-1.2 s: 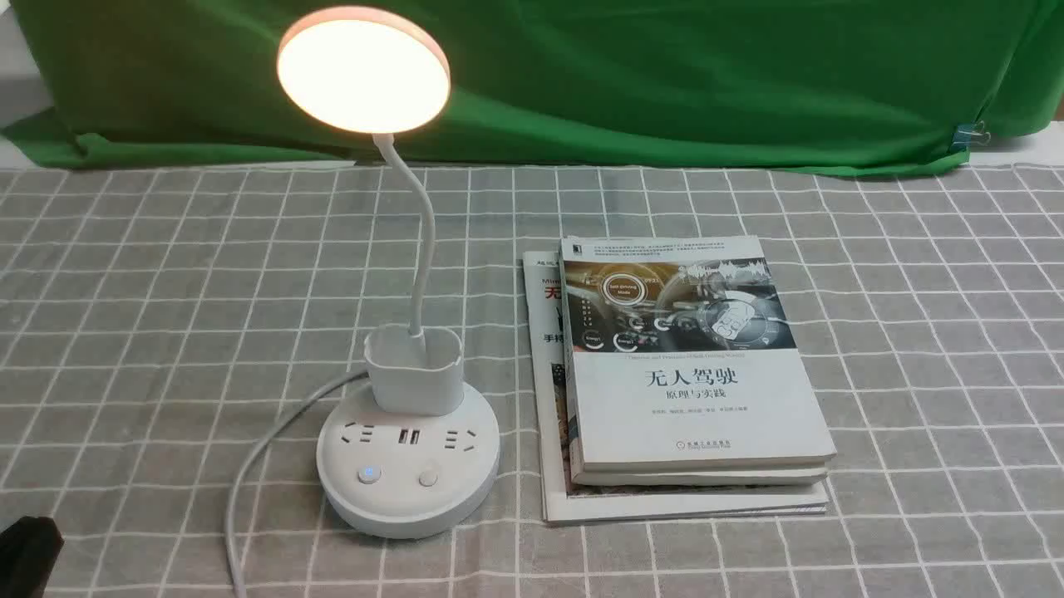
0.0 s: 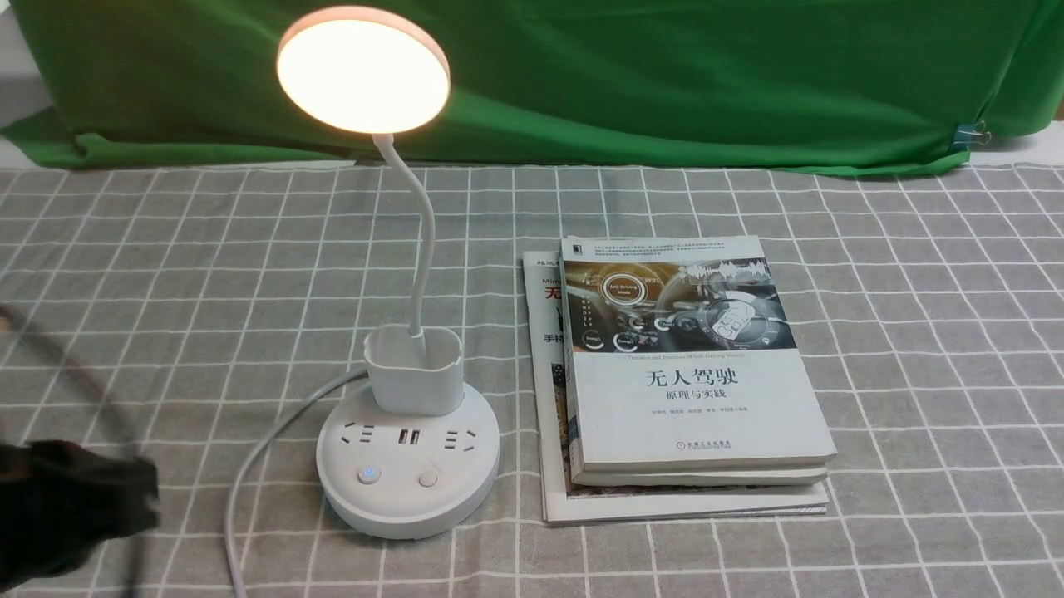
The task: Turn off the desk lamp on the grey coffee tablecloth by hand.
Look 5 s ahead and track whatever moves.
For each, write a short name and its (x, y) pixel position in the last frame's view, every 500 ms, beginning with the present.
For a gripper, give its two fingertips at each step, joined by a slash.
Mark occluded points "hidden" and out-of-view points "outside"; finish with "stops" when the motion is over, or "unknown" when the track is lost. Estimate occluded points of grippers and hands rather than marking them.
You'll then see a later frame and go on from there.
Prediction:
robot's left gripper: (136, 484)/(138, 484) (352, 513)/(352, 513) (453, 483)/(453, 483) (430, 488)/(430, 488) (432, 485)/(432, 485) (428, 472)/(428, 472) (436, 477)/(436, 477) (433, 454)/(433, 454) (437, 478)/(438, 478) (420, 459)/(421, 459) (314, 501)/(315, 501)

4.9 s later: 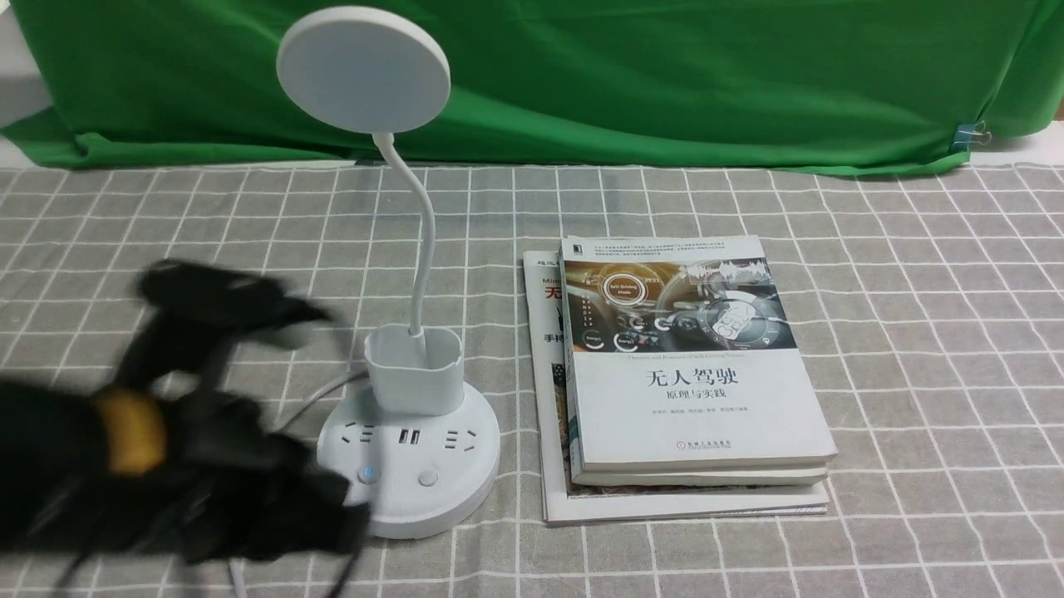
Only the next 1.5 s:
robot's left gripper: (335, 504)/(336, 504) (237, 514)/(238, 515) (167, 438)/(169, 439) outside

